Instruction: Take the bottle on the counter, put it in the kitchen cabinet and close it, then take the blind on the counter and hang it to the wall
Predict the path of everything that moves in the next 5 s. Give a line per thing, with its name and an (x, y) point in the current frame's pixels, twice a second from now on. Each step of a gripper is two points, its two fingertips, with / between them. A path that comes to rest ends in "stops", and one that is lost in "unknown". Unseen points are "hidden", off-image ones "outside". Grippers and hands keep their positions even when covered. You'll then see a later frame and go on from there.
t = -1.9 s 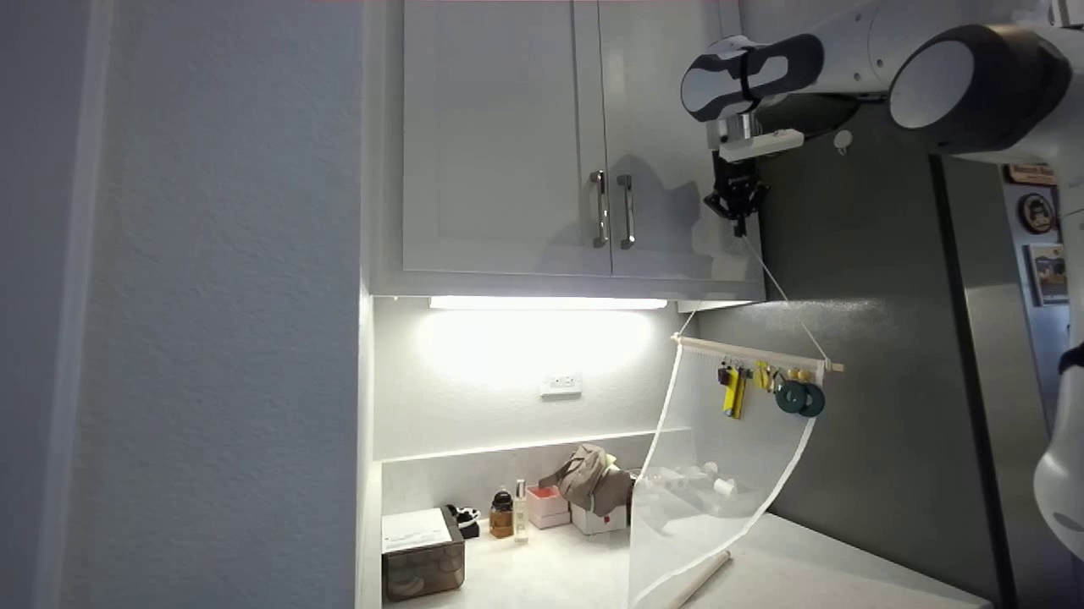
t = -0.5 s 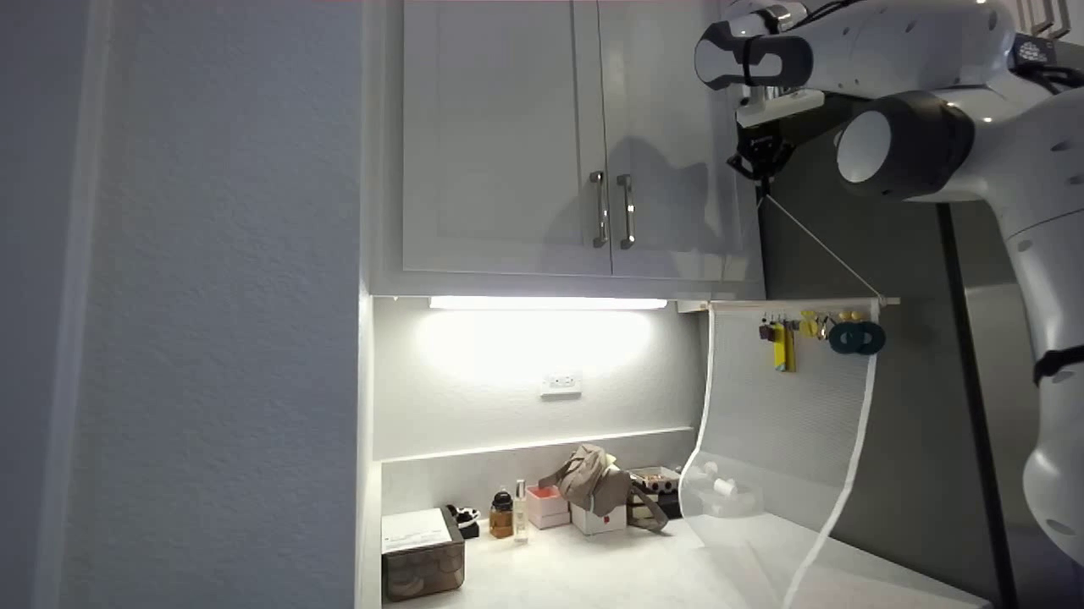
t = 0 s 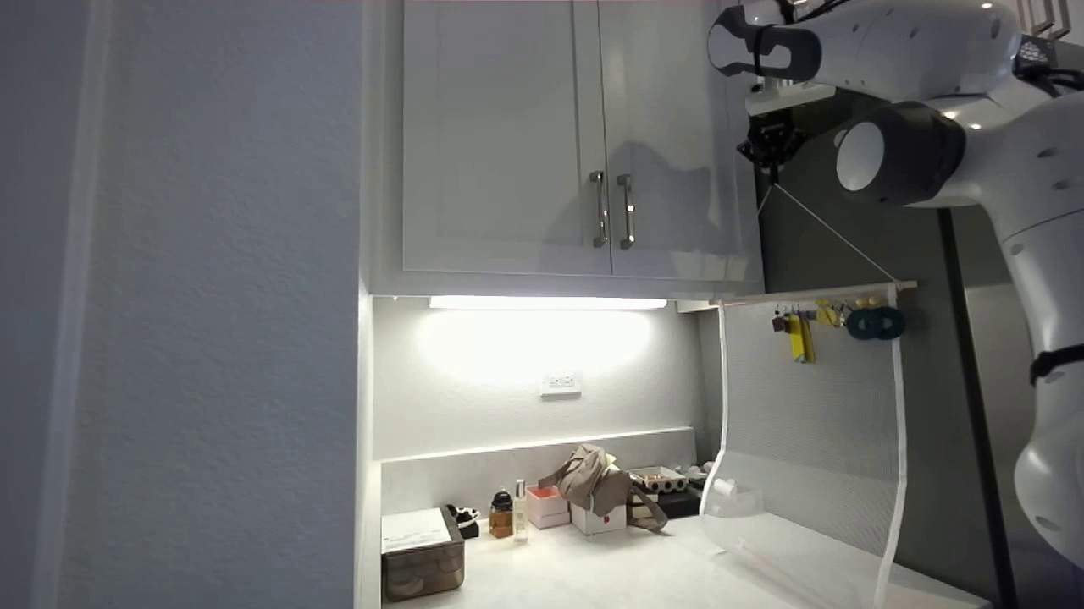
white mesh blind with wooden rods: (808, 455) (797, 488) (829, 496) (866, 506) (862, 509) (866, 510) (864, 511) (862, 511) (862, 513) stops
gripper: (774, 183)/(774, 183) (784, 164)/(783, 164) (802, 152)/(801, 152) (813, 152)/(813, 152) (816, 154)/(815, 154) (814, 154)/(813, 154) (801, 155)/(801, 155) (793, 155)/(793, 155) (787, 159)/(786, 159) (768, 176)/(768, 176) (762, 197)/(762, 197)

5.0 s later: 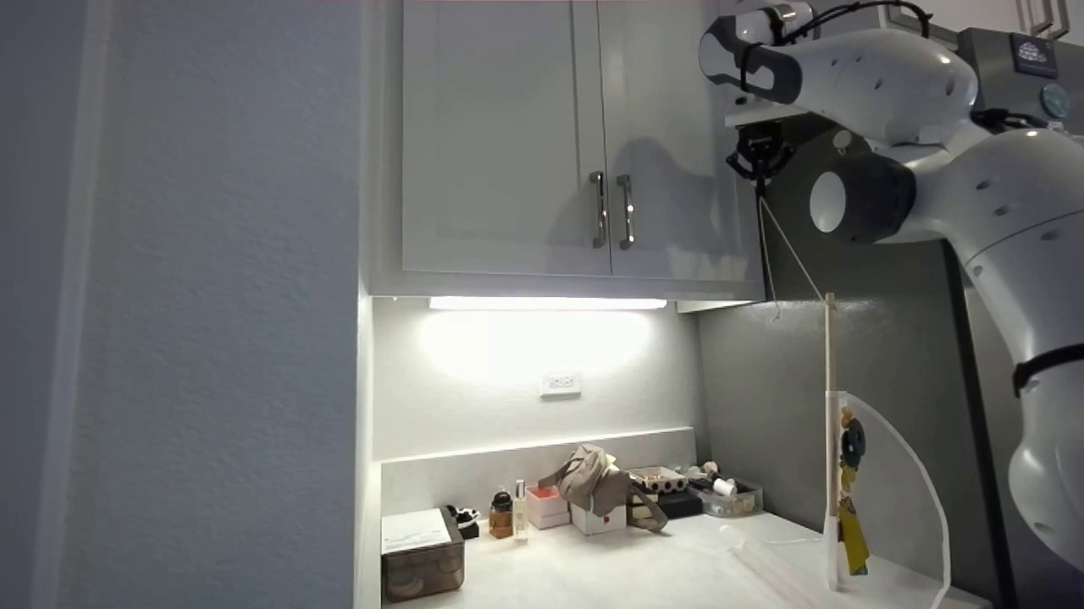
white mesh blind with wooden rods: (864, 521) (874, 523) (881, 524) (886, 526) (892, 528) (896, 529) (893, 529) (889, 528) (882, 525) (872, 522) (868, 515)
gripper: (762, 197)/(762, 197) (758, 218)/(758, 218) (748, 238)/(747, 238) (749, 247)/(749, 247) (775, 241)/(774, 241) (782, 235)/(781, 235) (782, 234)/(782, 234) (779, 227)/(778, 227) (790, 205)/(789, 205) (799, 180)/(799, 180) (799, 168)/(798, 168)

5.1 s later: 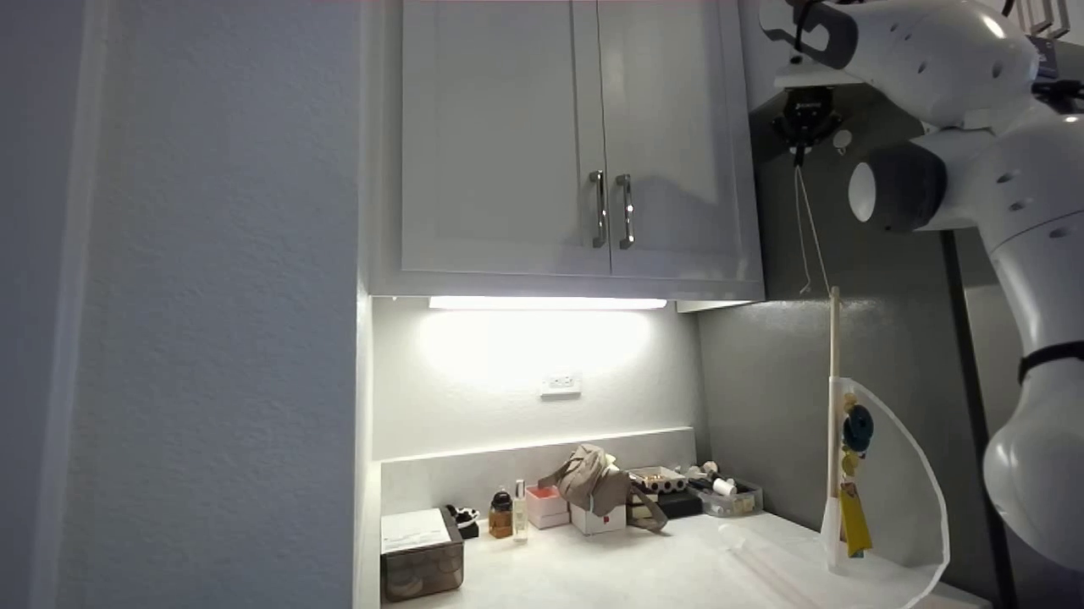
white mesh blind with wooden rods: (867, 513) (848, 505) (856, 505) (866, 507) (876, 511) (877, 513) (871, 535) (867, 559) (872, 568) stops
gripper: (799, 165)/(799, 165) (794, 154)/(794, 154) (799, 145)/(799, 145) (828, 140)/(828, 140) (845, 136)/(844, 136) (848, 136)/(847, 136) (851, 136)/(847, 137) (854, 138)/(821, 141) (854, 140)/(802, 144) (845, 152)/(794, 154) (811, 174)/(763, 176)

